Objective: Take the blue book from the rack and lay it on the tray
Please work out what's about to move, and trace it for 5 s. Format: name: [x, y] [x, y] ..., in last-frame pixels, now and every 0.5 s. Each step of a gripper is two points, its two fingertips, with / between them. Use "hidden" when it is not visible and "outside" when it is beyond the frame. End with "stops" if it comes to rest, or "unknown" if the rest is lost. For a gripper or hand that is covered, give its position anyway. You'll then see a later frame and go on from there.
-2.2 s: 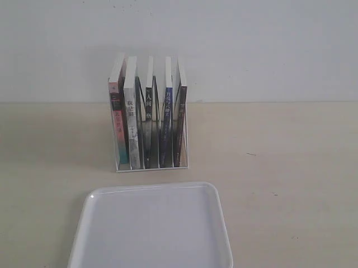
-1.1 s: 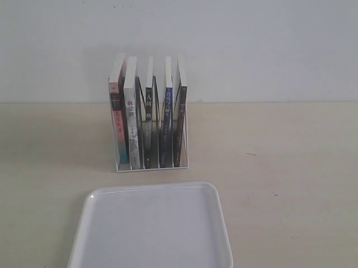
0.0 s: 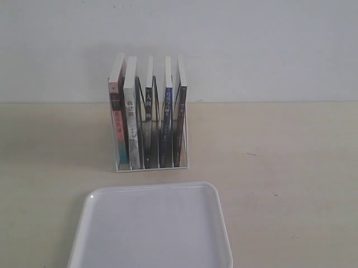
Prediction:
pink and teal book: [121, 108] [121, 108] [121, 108] [121, 108] [120, 108] [119, 108] [118, 108] [115, 109] [109, 91] [103, 68] [99, 57]
black robot gripper: outside [21, 76]/[35, 76] [71, 62]/[92, 63] [101, 67]/[120, 67] [103, 77]/[122, 76] [99, 81]/[119, 80] [100, 84]/[119, 84] [97, 83]/[114, 86] [89, 62]/[106, 66] [79, 36]/[97, 40] [72, 21]/[90, 26]

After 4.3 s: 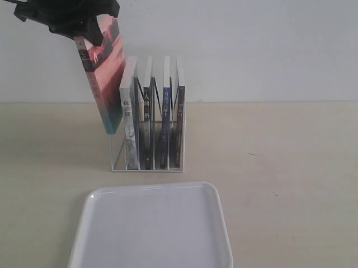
pink and teal book: [105, 73] [101, 62] [97, 51] [100, 59] [109, 81] [114, 94] [116, 101] [118, 107] stops
black robot gripper: [82, 41]/[100, 46] [75, 27]/[93, 32] [68, 13]/[87, 17] [73, 25]/[92, 30] [88, 51]/[105, 54] [95, 61]/[112, 63] [96, 61]/[115, 61] [97, 60]/[118, 58] [111, 59]/[133, 56] [118, 65]/[139, 63] [116, 75]/[138, 74]

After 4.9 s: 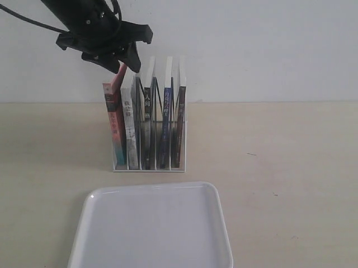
white book: [132, 112] [132, 112] [132, 112] [129, 110] [124, 106] [119, 102] [120, 98] [120, 95] [121, 91] [125, 97] [128, 99]
black robot gripper: [116, 73]/[138, 73] [116, 81]/[138, 81] [115, 89]/[138, 90] [111, 87]/[133, 88] [105, 78]/[124, 80] [99, 69]/[116, 72] [100, 63]/[117, 66] [101, 57]/[118, 60] [101, 51]/[119, 54] [108, 58]/[124, 61] [114, 64]/[129, 66]

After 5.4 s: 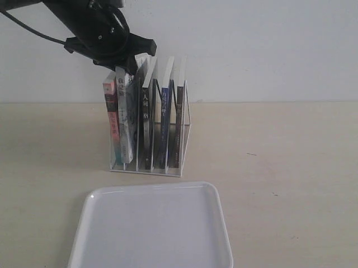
white book: [131, 106] [131, 108] [128, 117] stops
black robot gripper: [119, 73]/[134, 75] [119, 74]/[134, 77] [112, 85]/[139, 89] [109, 66]/[132, 68] [102, 69]/[125, 70] [128, 62]/[151, 62] [129, 63]/[152, 62] [136, 64]/[159, 64] [148, 65]/[170, 67] [159, 67]/[181, 70] [157, 69]/[178, 71]

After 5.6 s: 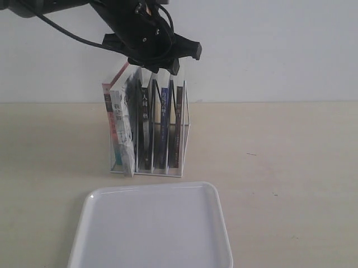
blue book: [166, 111] [166, 111] [166, 111] [166, 111] [165, 111] [164, 112] [162, 112] [160, 94] [159, 64] [152, 35] [133, 9]
black robot gripper: [156, 73]/[176, 75] [156, 75]/[176, 76] [156, 78]/[176, 80] [156, 84]/[174, 86] [156, 89]/[172, 91] [154, 92]/[168, 94] [153, 93]/[165, 95] [147, 70]/[161, 73] [139, 37]/[155, 41] outside outside

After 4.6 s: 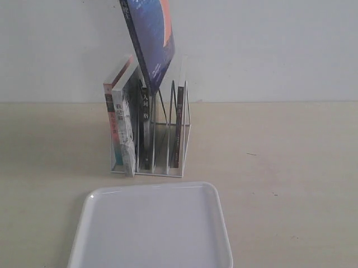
blue book: [150, 29] [129, 4] [88, 22] [73, 62] [89, 119] [111, 151] [150, 176] [161, 197] [162, 202] [166, 204] [169, 210]
black robot gripper: outside outside outside outside [29, 125]/[35, 116] [59, 165]/[65, 156] [107, 185]/[114, 176] [117, 202]/[124, 194] [119, 209]/[126, 201] [123, 215]/[130, 206] [135, 221]/[142, 212]

